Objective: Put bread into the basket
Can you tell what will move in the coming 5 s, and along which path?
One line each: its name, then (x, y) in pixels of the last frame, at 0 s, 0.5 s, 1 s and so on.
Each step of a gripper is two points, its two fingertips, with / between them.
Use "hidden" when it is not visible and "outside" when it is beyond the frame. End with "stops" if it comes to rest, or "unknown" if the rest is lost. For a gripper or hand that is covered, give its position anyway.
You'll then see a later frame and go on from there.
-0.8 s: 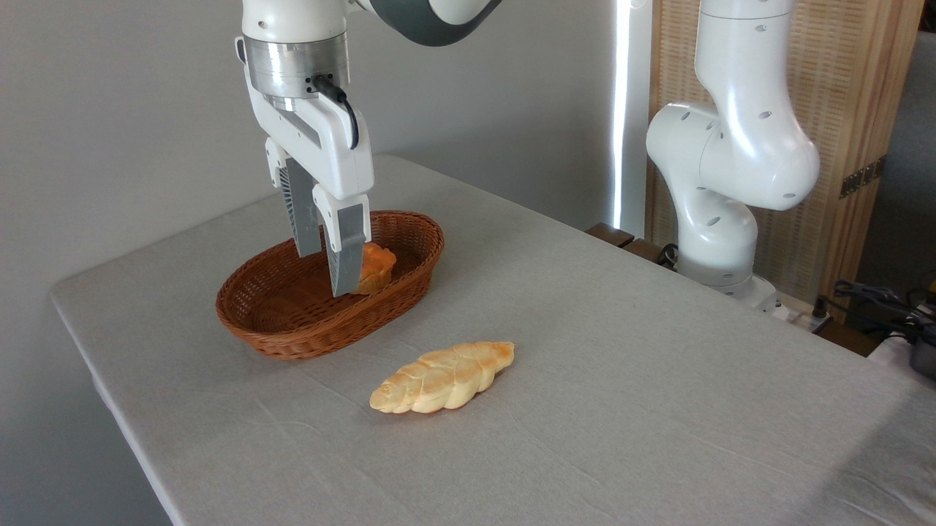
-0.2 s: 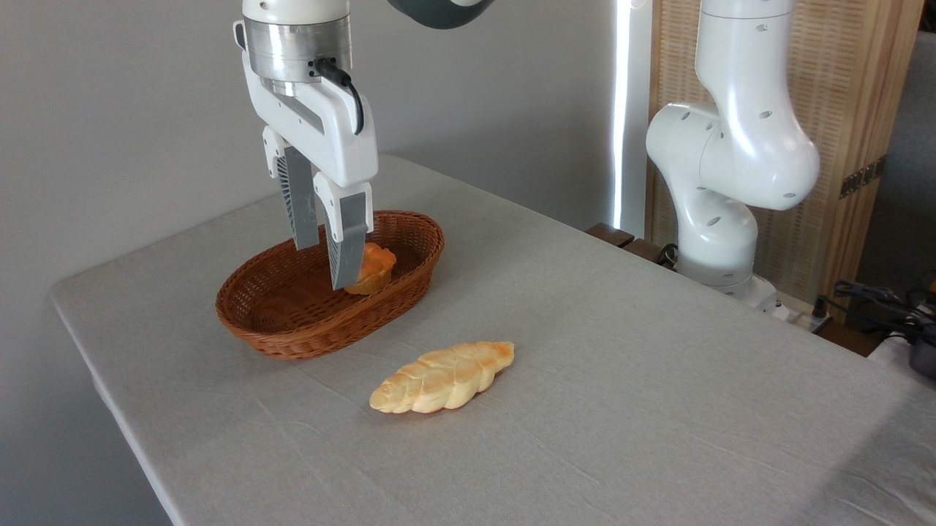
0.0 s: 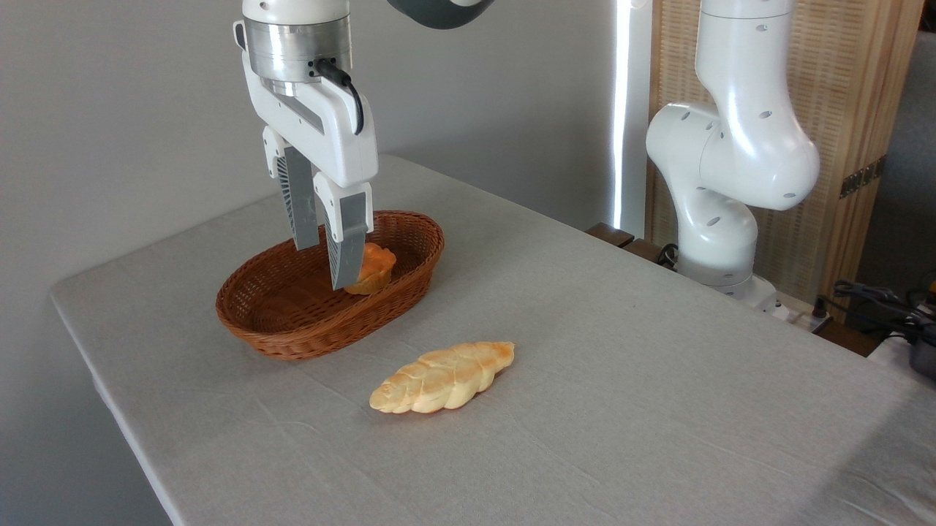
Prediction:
robot gripper: (345, 286)/(306, 247) (344, 286)/(306, 247) (344, 286)/(306, 247) (342, 287)/(306, 248) (341, 288)/(306, 249) (342, 291)/(306, 251) (342, 291)/(306, 251) (341, 292)/(306, 253) (382, 344)/(348, 303) (420, 395)/(386, 351) (434, 421)/(402, 374)

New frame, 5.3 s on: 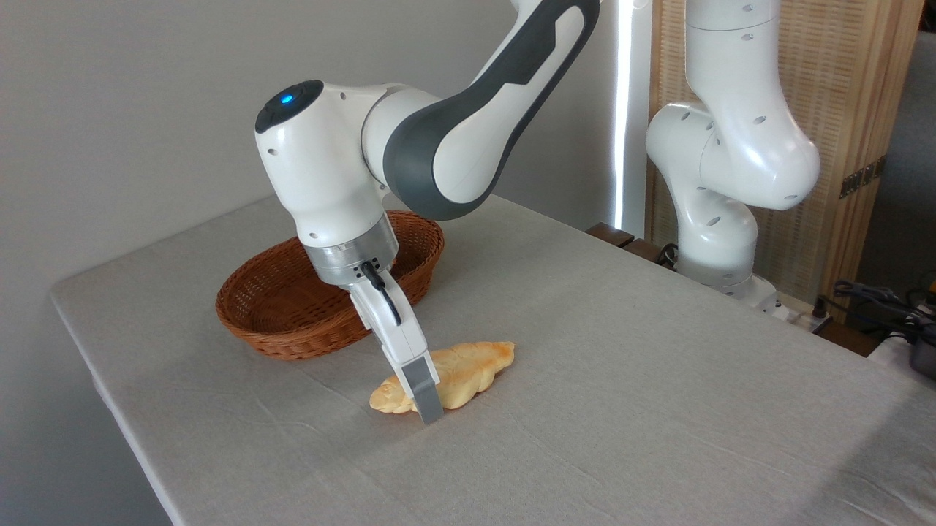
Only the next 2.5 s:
braided bread loaf: (442, 377) (434, 374) (372, 286) (344, 256) (335, 274) (333, 278)
robot gripper: (433, 419)/(404, 377) (417, 399)/(399, 374) (354, 305)/(337, 284) (331, 271)/(308, 247) (328, 283)/(296, 252) (298, 290)/(260, 256)

